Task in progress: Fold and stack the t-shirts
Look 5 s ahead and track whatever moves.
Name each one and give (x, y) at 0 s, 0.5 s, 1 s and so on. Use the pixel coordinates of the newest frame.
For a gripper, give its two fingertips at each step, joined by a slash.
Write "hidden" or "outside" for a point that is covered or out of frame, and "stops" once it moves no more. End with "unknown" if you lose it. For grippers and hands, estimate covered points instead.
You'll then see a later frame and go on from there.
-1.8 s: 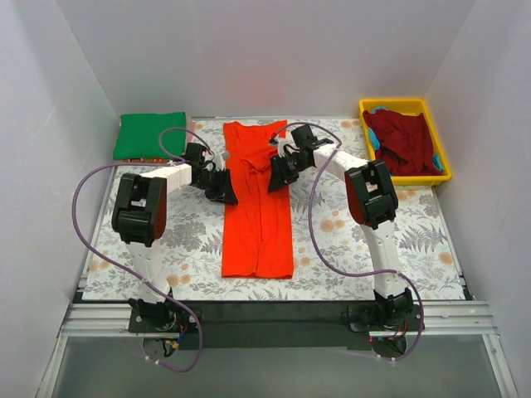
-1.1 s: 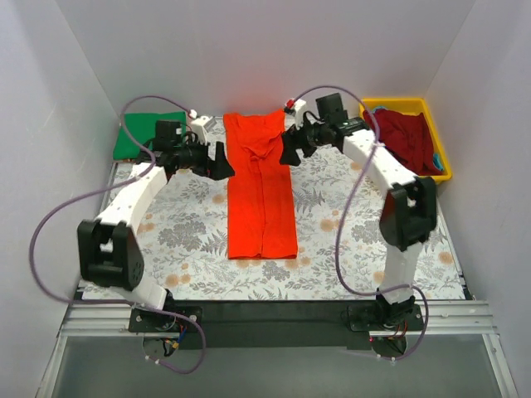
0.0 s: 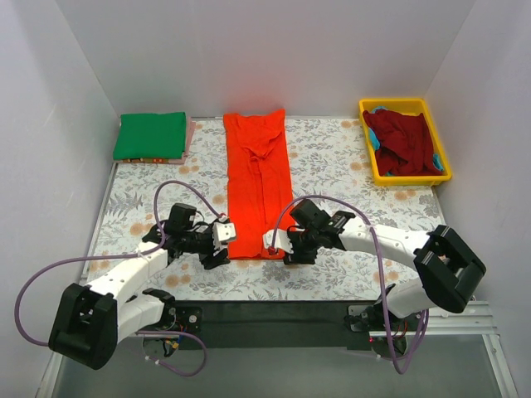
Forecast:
orange t-shirt: (259, 185) (259, 185) (259, 186) (257, 189) (256, 175) (256, 169) stops
robot's left gripper: (228, 244)/(231, 261) (234, 253)/(234, 266) (235, 255)/(235, 257) (230, 259)/(230, 261) (228, 204)/(228, 205) (230, 170)/(230, 172) (221, 161)/(227, 172) (228, 203)/(232, 215) (231, 206)/(234, 219) (233, 208)/(234, 214) (233, 212)/(233, 214)
robot's right gripper: (294, 263)/(292, 250) (291, 260)/(291, 256) (289, 256)/(289, 256) (293, 257)/(293, 257) (287, 206)/(287, 206) (283, 177)/(283, 177) (289, 178)/(290, 164) (285, 221)/(284, 210) (284, 221)/(283, 209) (280, 212)/(279, 210) (280, 214)/(280, 214)

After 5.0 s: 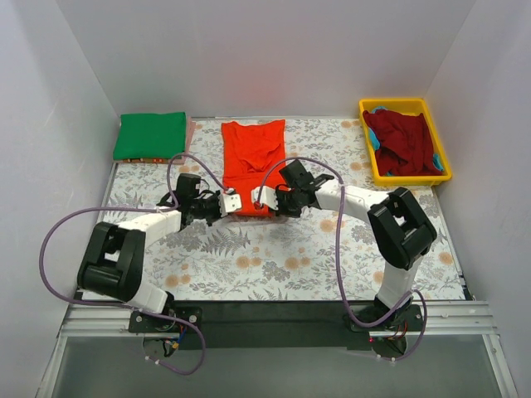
orange t-shirt: (254, 168) (256, 192) (262, 223) (262, 222) (263, 253) (265, 260) stops
robot's left gripper: (233, 211)/(234, 213) (232, 237)/(232, 239) (233, 241)/(233, 243) (238, 204)/(238, 206) (238, 242)/(238, 245) (249, 227)/(250, 239) (265, 247)/(265, 257) (265, 246)/(266, 257) (267, 248)/(267, 255) (271, 238)/(271, 240) (268, 234)/(268, 236)
robot's right gripper: (281, 214)/(281, 214) (289, 237)/(289, 237) (290, 238)/(290, 238) (286, 209)/(286, 209) (290, 250)/(290, 250) (277, 217)/(278, 217) (265, 234)/(265, 234) (265, 244)/(265, 244) (265, 244)/(265, 244) (265, 246)/(265, 246) (262, 238)/(262, 238)

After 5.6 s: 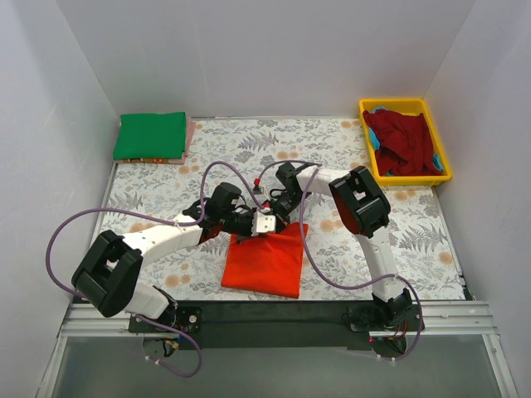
orange t-shirt: (265, 258) (264, 255) (265, 252) (265, 249) (265, 248) (265, 248) (265, 248) (265, 248) (265, 243) (265, 235) (265, 231)
robot's left gripper: (268, 234)/(267, 236) (271, 220)/(271, 222) (268, 219)/(268, 221) (263, 223)/(263, 225) (268, 204)/(270, 214) (234, 209)/(241, 213) (233, 224)/(241, 224) (235, 220)/(243, 220) (232, 212)/(233, 212) (231, 208)/(232, 208) (219, 200)/(227, 199)
robot's right gripper: (265, 241)/(265, 241) (265, 244)/(265, 244) (265, 242)/(265, 242) (268, 212)/(270, 209) (304, 186)/(309, 181) (303, 215)/(306, 214) (296, 221)/(301, 219) (295, 224)/(299, 223) (300, 219)/(300, 219) (301, 208)/(301, 208) (301, 195)/(306, 192)

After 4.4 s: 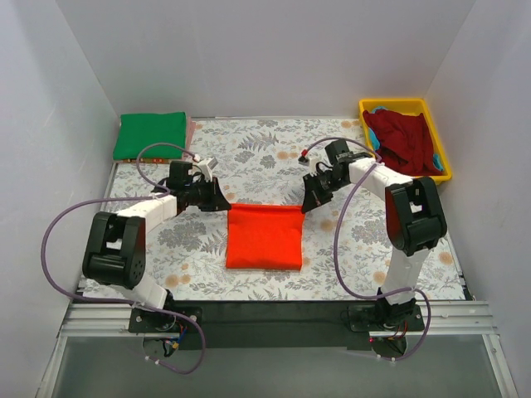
orange t-shirt: (265, 236) (265, 231) (265, 231) (265, 231) (260, 221) (259, 220) (259, 220) (259, 220) (258, 214) (265, 201) (265, 200)
robot's left gripper: (229, 206)/(230, 206) (225, 201)/(230, 201) (223, 224)/(231, 222) (231, 229)/(234, 228) (223, 221)/(224, 221) (222, 207)/(228, 206) (243, 244)/(247, 241) (242, 208)/(245, 208) (234, 194)/(238, 190) (214, 169)/(223, 162) (176, 185)/(190, 173)
robot's right gripper: (303, 211)/(303, 211) (298, 201)/(303, 199) (299, 217)/(304, 216) (295, 231)/(296, 231) (296, 215)/(296, 215) (289, 203)/(293, 201) (278, 251)/(280, 252) (270, 201)/(272, 200) (271, 194)/(274, 195) (281, 167)/(288, 166) (229, 226)/(234, 211)

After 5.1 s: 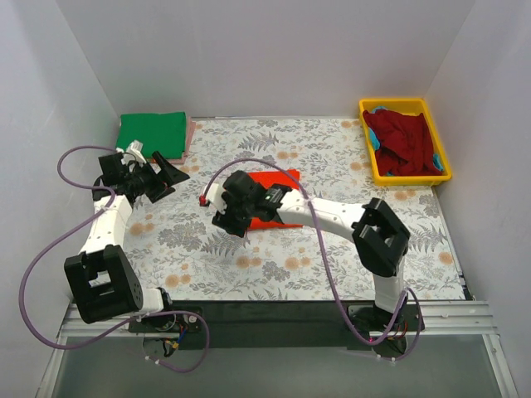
orange t-shirt: (265, 200) (266, 199) (267, 196) (266, 196) (264, 198) (262, 201) (260, 201) (246, 191) (213, 153) (192, 130) (187, 129)
robot's left gripper: (175, 189)/(189, 175) (175, 199)/(189, 185) (189, 219)/(200, 202) (220, 219)/(231, 201) (230, 210)/(238, 195) (234, 197)/(239, 187) (235, 192)/(240, 184) (225, 179)/(227, 178) (198, 128)/(200, 128) (181, 104)/(183, 104) (180, 104)/(182, 104)
robot's right gripper: (229, 230)/(233, 215) (239, 235)/(241, 224) (243, 224)/(243, 224) (237, 214)/(237, 214) (234, 214)/(234, 214) (231, 211)/(231, 211) (231, 212)/(231, 212) (238, 200)/(248, 186) (272, 186)/(288, 168) (279, 196)/(294, 178) (278, 196)/(294, 178)

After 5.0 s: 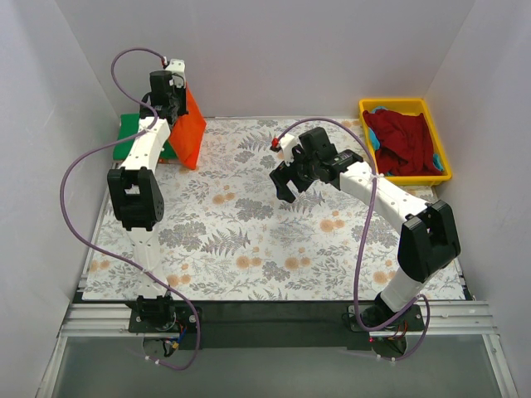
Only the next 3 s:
orange t-shirt: (187, 129) (182, 120) (176, 119) (167, 127) (163, 129) (160, 132) (156, 135)
robot's left gripper: (180, 104)/(182, 104) (176, 93)/(178, 93) (165, 92)/(167, 92) (151, 101)/(154, 102) (136, 110)/(143, 111) (111, 100)/(138, 102) (159, 132)/(186, 130)
robot's right gripper: (278, 196)/(294, 178) (278, 196)/(293, 178) (277, 198)/(292, 180) (277, 201)/(292, 184) (277, 203)/(292, 187) (305, 179)/(323, 167) (355, 181)/(379, 175)

